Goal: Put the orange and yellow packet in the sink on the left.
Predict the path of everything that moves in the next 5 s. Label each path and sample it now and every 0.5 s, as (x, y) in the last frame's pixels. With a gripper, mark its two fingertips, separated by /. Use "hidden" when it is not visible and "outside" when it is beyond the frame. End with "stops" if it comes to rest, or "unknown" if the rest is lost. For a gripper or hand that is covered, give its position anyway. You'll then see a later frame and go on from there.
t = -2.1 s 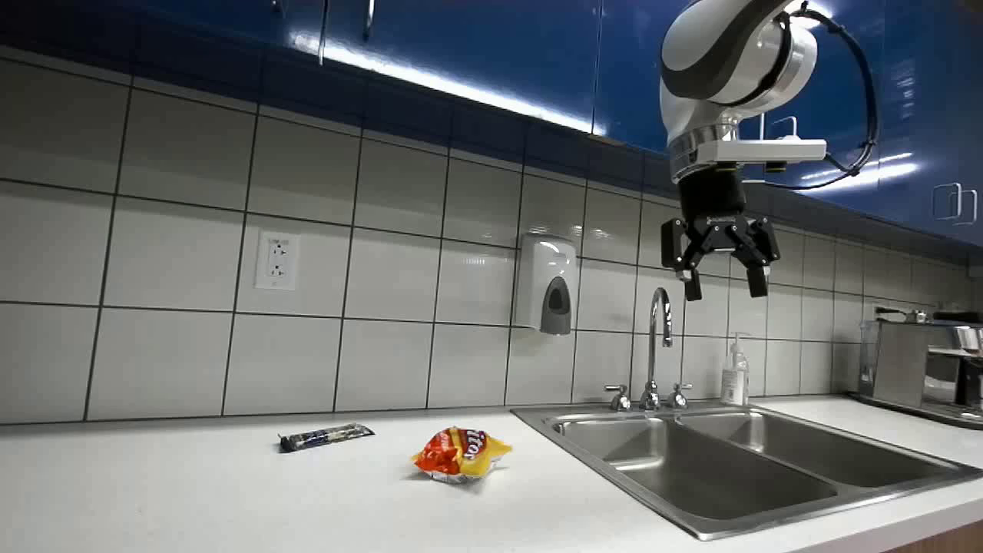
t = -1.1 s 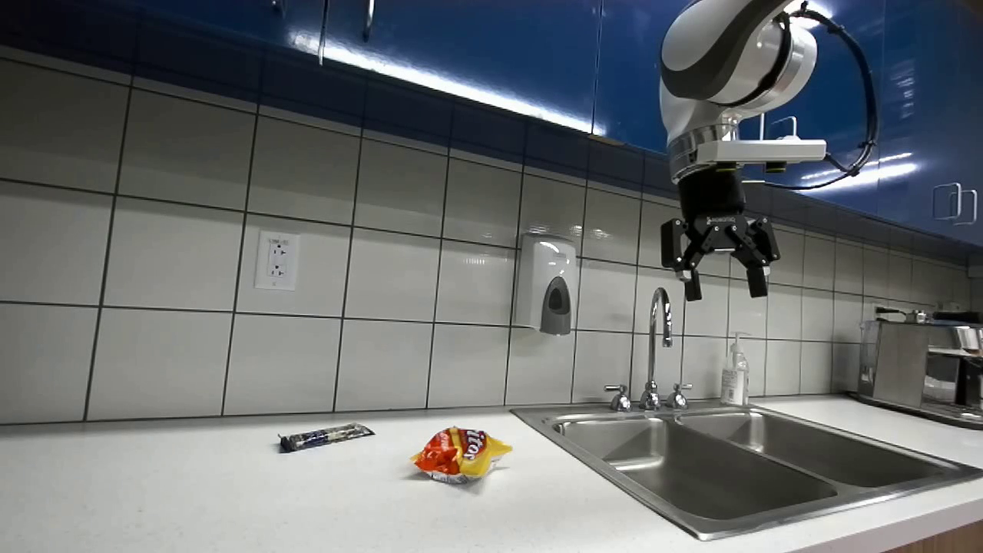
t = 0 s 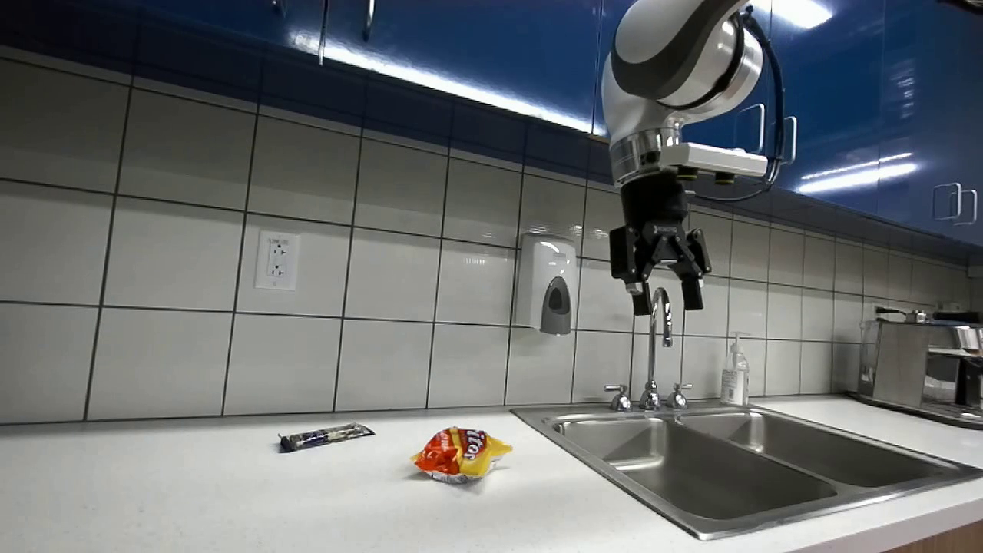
gripper: (690, 310)/(647, 315) (648, 334)/(612, 342) (613, 356)/(583, 366) (581, 361)/(557, 375) (552, 372)/(529, 389) (528, 392)/(505, 412) (513, 402)/(488, 422) (505, 408)/(480, 427) (505, 414)/(478, 433) (503, 424)/(477, 444) (500, 429)/(474, 449)

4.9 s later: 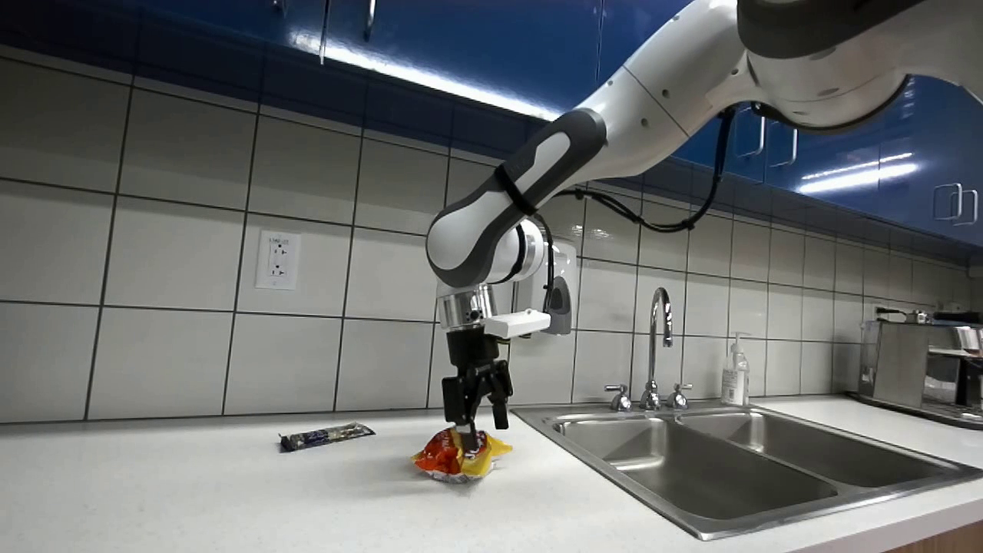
orange and yellow chip packet: (461, 455) (461, 456) (458, 454) (458, 449) (461, 413) (490, 394) (520, 375) (561, 366) (604, 373) (633, 391) (652, 413)
gripper: (500, 428)/(474, 448) (495, 445)/(481, 456) (487, 451)/(487, 451) (486, 447)/(485, 447) (488, 412)/(487, 412) (503, 387)/(503, 387) (538, 371)/(538, 371) (588, 364)/(588, 364) (632, 370)/(632, 370) (659, 387)/(659, 387) (679, 410)/(679, 410)

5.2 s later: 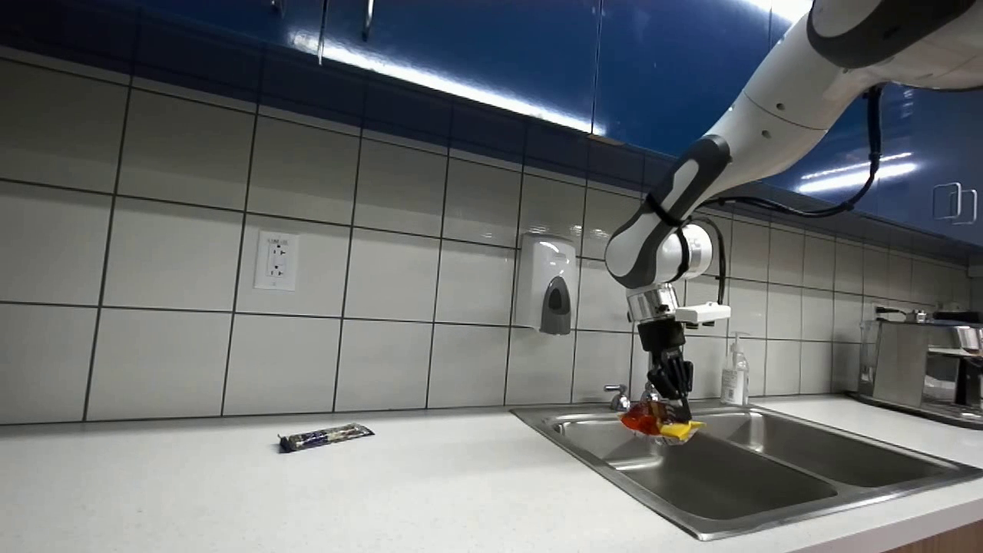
orange and yellow chip packet: (659, 422) (670, 448) (679, 476) (683, 504) (687, 527) (688, 533) (688, 529) stops
gripper: (686, 420)/(685, 420) (700, 446)/(700, 447) (705, 470)/(705, 470) (707, 503)/(707, 503) (712, 530)/(712, 530) (712, 537)/(712, 537) (710, 523)/(704, 531) (703, 477)/(689, 490) (701, 439)/(686, 452) (728, 421)/(713, 430) (770, 424)/(758, 431)

